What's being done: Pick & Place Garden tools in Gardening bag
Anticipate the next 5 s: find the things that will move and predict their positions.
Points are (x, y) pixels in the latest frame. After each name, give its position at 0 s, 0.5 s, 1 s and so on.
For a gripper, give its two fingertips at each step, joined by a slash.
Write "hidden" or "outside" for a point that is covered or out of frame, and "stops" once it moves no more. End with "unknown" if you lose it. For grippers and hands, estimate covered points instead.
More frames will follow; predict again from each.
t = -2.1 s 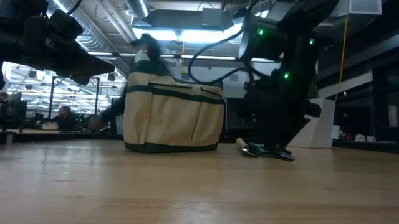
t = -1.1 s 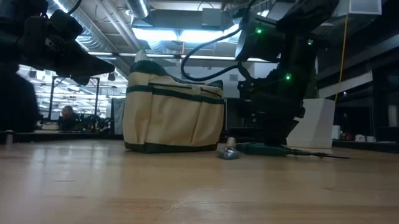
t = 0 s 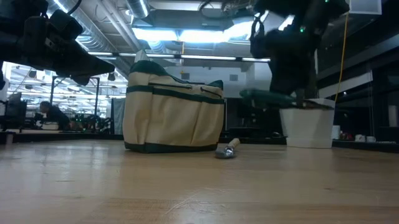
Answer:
green-handled pruning shears: (282, 101) (234, 50) (204, 26) (188, 26) (185, 25) (186, 42) (187, 70) (188, 86) hidden hidden hidden
right gripper: (275, 108)/(280, 105) (227, 45)/(231, 43) (199, 21)/(203, 18) (183, 19)/(186, 16) (180, 18)/(184, 15) (180, 36)/(183, 32) (180, 63)/(183, 59) (182, 82)/(185, 78) (181, 78)/(183, 76) (181, 62)/(184, 64) (200, 52)/(206, 53)

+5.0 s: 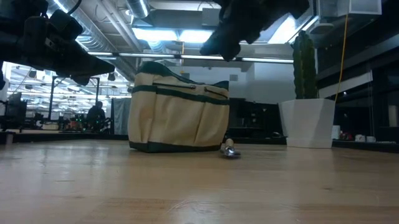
wooden-handled trowel: (230, 150) (230, 150) (230, 150) (230, 150) (230, 150) (233, 150) (246, 149) (257, 148) (269, 144) (264, 103) (243, 77)
beige and green gardening bag: (178, 111) (178, 111) (178, 111) (178, 111) (178, 111) (178, 111) (178, 111) (173, 110) (165, 110) stops
right gripper: (200, 52)/(206, 53) (224, 76)/(222, 57) (238, 114)/(233, 70) (240, 116)/(239, 82) (237, 121)/(246, 106) (227, 140)/(252, 134) (233, 151)/(247, 146) (243, 152)/(250, 148) (262, 147)/(267, 143) (251, 105)/(256, 102) (231, 75)/(235, 72)

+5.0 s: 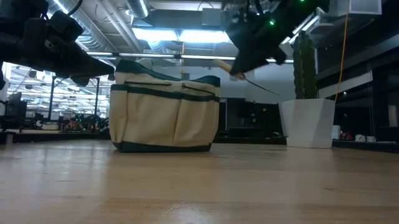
wooden-handled trowel: (243, 77) (211, 35) (204, 24) (202, 17) (191, 27) (184, 44) (179, 62) hidden hidden hidden hidden
right gripper: (231, 75)/(235, 72) (201, 29)/(206, 26) (195, 17)/(200, 14) (191, 7)/(198, 6) (181, 16)/(187, 16) (176, 38)/(180, 36) (171, 57)/(174, 54) (169, 66)/(173, 67) (178, 57)/(183, 64) (193, 40)/(197, 51) (207, 27)/(211, 41)

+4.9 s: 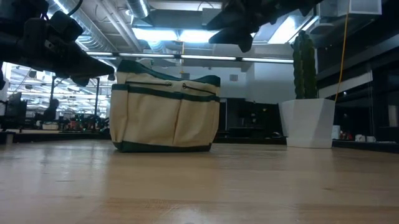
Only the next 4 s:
right gripper: (205, 27)/(209, 41) (216, 27)/(218, 40) (227, 27)/(228, 40) (241, 32)/(241, 40) (261, 50)/(266, 40) (265, 37)/(271, 28) (251, 32)/(258, 18) (255, 42)/(261, 30) (257, 50)/(264, 39)

